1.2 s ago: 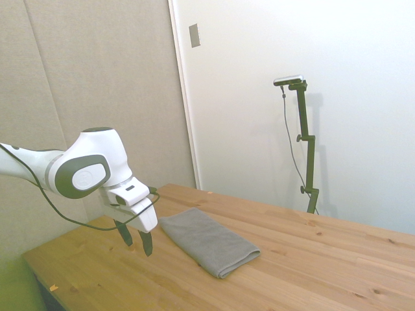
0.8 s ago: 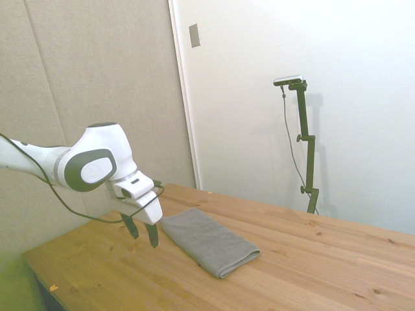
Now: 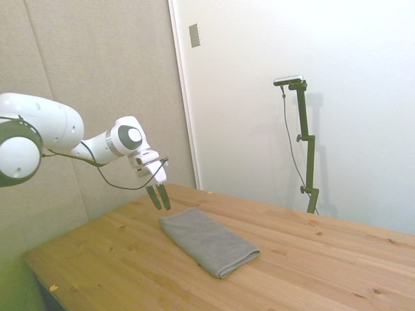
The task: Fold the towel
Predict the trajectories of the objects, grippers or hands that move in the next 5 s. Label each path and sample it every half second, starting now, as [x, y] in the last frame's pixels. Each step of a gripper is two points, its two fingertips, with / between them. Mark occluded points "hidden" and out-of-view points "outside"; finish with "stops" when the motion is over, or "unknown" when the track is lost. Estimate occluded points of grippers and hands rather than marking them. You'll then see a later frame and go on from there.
gray towel: [209, 242] [209, 242] [209, 242] [209, 242] [209, 242] [209, 242] [210, 242] [209, 244] [209, 242] [213, 238] [221, 239]
gripper: [170, 207]/[162, 207] [176, 206]/[169, 206] [171, 210]/[164, 211] [174, 212]/[169, 216] [177, 214]/[172, 219] [178, 215]/[173, 220] [178, 221]/[173, 225] [170, 227]/[167, 229] [169, 219]/[168, 219] [189, 203]/[189, 203] [218, 220]/[218, 220]

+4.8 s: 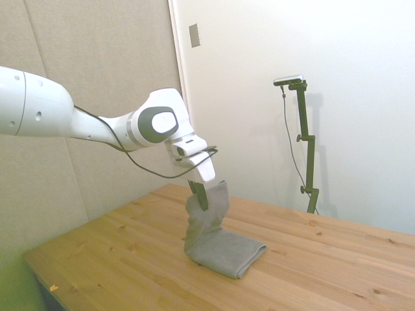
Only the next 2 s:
gray towel: [219, 236] [225, 242] [231, 247] [237, 253] [237, 253]
gripper: [204, 207]/[204, 207] [236, 239]/[236, 239] [242, 240]/[242, 240] [244, 229]/[241, 227] [197, 236]/[188, 228]

